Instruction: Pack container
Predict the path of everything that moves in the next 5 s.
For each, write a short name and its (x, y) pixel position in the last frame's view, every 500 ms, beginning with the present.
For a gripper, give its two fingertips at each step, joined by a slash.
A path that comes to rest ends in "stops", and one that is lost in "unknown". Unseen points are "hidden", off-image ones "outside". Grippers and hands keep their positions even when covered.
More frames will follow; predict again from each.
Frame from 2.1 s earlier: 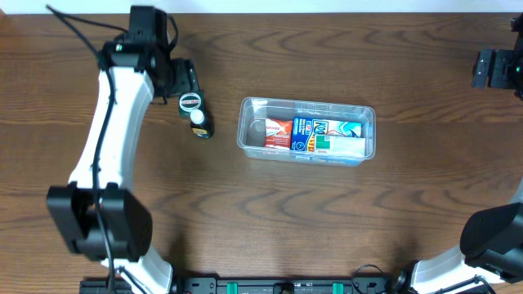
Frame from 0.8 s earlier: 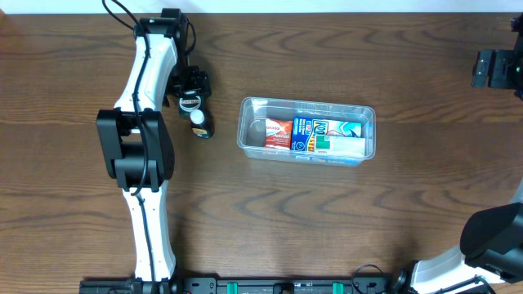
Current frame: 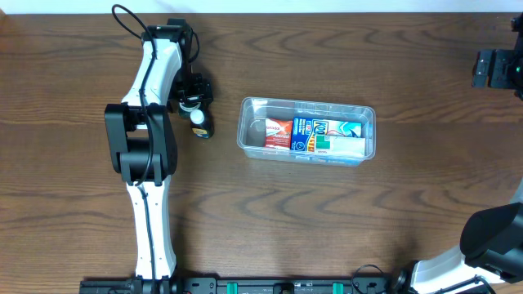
small green box with white ring: (191, 104) (190, 104) (189, 104) (184, 92) (216, 99) (251, 112) (276, 130) stops
robot's left gripper: (172, 110)/(204, 106) (177, 110)/(201, 107) (178, 113)/(200, 109) (172, 96)/(194, 93) (185, 92)/(210, 90) (247, 114)/(272, 118) (265, 134)/(288, 137) (265, 133)/(287, 134) (264, 135)/(287, 136) (264, 135)/(290, 136) (266, 136)/(294, 137)

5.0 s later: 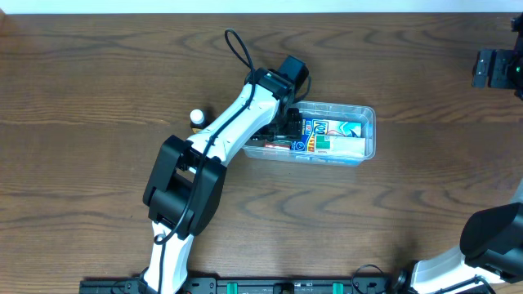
dark bottle with white cap: (201, 124) (201, 124) (201, 124) (201, 124) (201, 124) (201, 124) (201, 124) (201, 124) (199, 127) (196, 117) (237, 116)
robot's left gripper: (266, 136)/(294, 137) (261, 131)/(290, 133) (260, 128)/(290, 132) (209, 95)/(249, 96) (163, 99)/(202, 93) (170, 112)/(207, 108) (177, 120)/(208, 116) (183, 122)/(205, 119) (192, 121)/(197, 120) (189, 111)/(195, 111) (225, 104)/(231, 107)

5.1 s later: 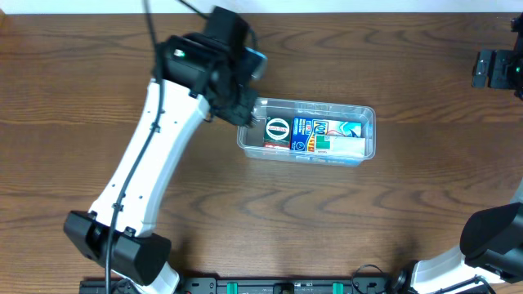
dark bottle with white cap: (247, 116) hidden hidden (251, 119) (249, 124) (248, 128) (246, 132) stops
robot's left gripper: (236, 108)/(243, 111) (254, 109)/(259, 114) (253, 107)/(257, 112) (245, 106)/(249, 111) (240, 104)/(244, 109) (241, 111)/(244, 116) (242, 121)/(247, 129) (241, 118)/(250, 134) (237, 113)/(257, 140) (228, 120)/(261, 139) (211, 127)/(248, 137)

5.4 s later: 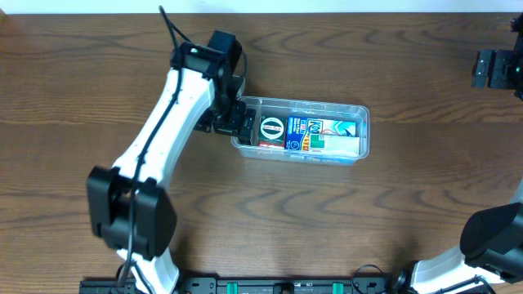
robot's left gripper: (206, 128)/(245, 137) (175, 135)/(223, 147) (187, 159)/(229, 162) (187, 182)/(224, 173) (183, 156)/(223, 158) (170, 168)/(208, 170) (157, 164)/(196, 164) (155, 165)/(195, 166) stops

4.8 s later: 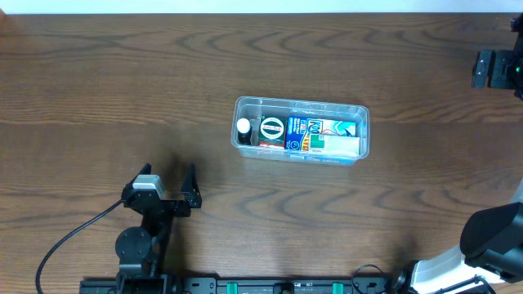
robot's right gripper: (477, 71)/outside (455, 66)/(506, 65) (377, 67)/(433, 42) (413, 111)/(485, 81) (406, 171)/(469, 149) (375, 168)/(431, 145) (392, 157)/(434, 154) (437, 152)/(436, 167) (451, 160)/(417, 172) (421, 168)/(395, 190) (411, 163)/(401, 185)

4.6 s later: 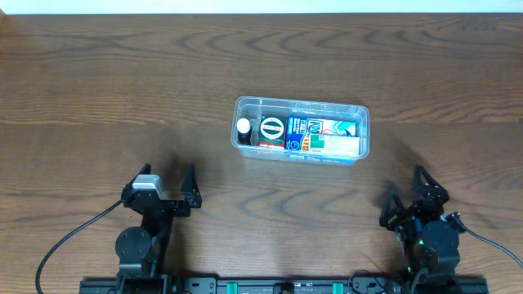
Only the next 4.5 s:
robot's right gripper: (416, 168)/(392, 191) (409, 161)/(407, 182) (369, 170)/(409, 165) (367, 173)/(409, 167) (379, 170)/(424, 167) stops

